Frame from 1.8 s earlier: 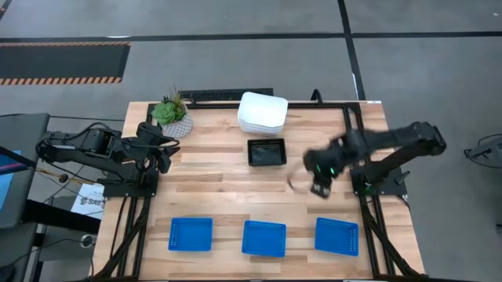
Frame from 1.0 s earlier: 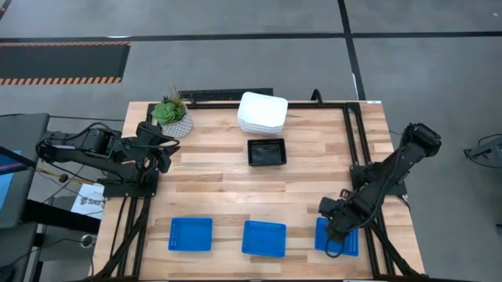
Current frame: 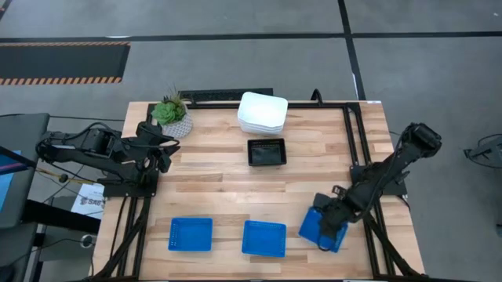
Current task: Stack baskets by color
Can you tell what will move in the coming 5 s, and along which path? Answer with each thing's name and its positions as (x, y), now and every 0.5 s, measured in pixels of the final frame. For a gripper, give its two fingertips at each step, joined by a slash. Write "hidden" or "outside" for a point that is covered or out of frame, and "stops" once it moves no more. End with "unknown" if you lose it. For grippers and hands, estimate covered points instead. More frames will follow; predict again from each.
blue plastic basket: (323, 230) (287, 218) (268, 226) (269, 237) (274, 238) (275, 234) (275, 233) (276, 227) (275, 209) (270, 185) (270, 181)
blue plastic basket: (264, 238) (264, 238) (264, 238) (269, 239) (274, 239) (275, 235) (275, 234) (276, 228) (275, 210) (270, 186) (270, 182)
robot's right gripper: (326, 214)/(326, 214) (294, 193)/(295, 193) (266, 215)/(266, 215) (266, 225)/(266, 225) (272, 226)/(272, 223) (269, 208)/(269, 201) (270, 217)/(270, 211) (275, 230)/(275, 226) (270, 208)/(270, 204) (265, 181)/(266, 177) (247, 182)/(247, 178)

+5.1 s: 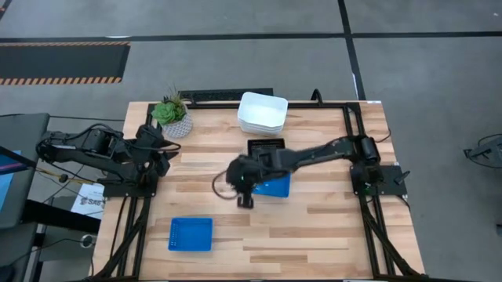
blue plastic basket: (191, 234) (191, 234) (191, 234) (192, 232) (204, 227) (251, 193) (271, 174) (271, 177) (272, 183) stops
robot's left gripper: (173, 144)/(178, 152) (173, 146)/(178, 154) (173, 146)/(178, 154) (173, 146)/(178, 153) (173, 146)/(178, 154) (173, 145)/(178, 153) (172, 142)/(178, 150) (172, 141)/(178, 149) (172, 141)/(178, 149) (172, 141)/(178, 149) (172, 131)/(179, 138)
robot's right gripper: (234, 189)/(234, 184) (198, 209)/(198, 197) (192, 223)/(192, 211) (201, 222)/(201, 214) (208, 216)/(208, 215) (261, 178)/(261, 177) (286, 165)/(286, 164) (280, 167)/(281, 166) (282, 174)/(282, 172) (276, 172)/(276, 164) (287, 156)/(288, 146)

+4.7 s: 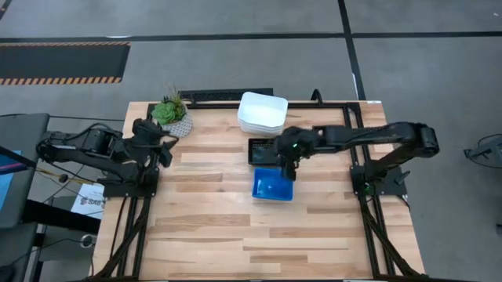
robot's left gripper: (171, 134)/(178, 141) (172, 125)/(180, 131) (176, 130)/(180, 138) (185, 145)/(188, 152) (192, 153)/(194, 162) stops
robot's right gripper: (273, 166)/(274, 156) (293, 157)/(293, 146) (318, 166)/(315, 156) (322, 171)/(318, 162) (316, 174)/(314, 165) (314, 177)/(311, 168) stops

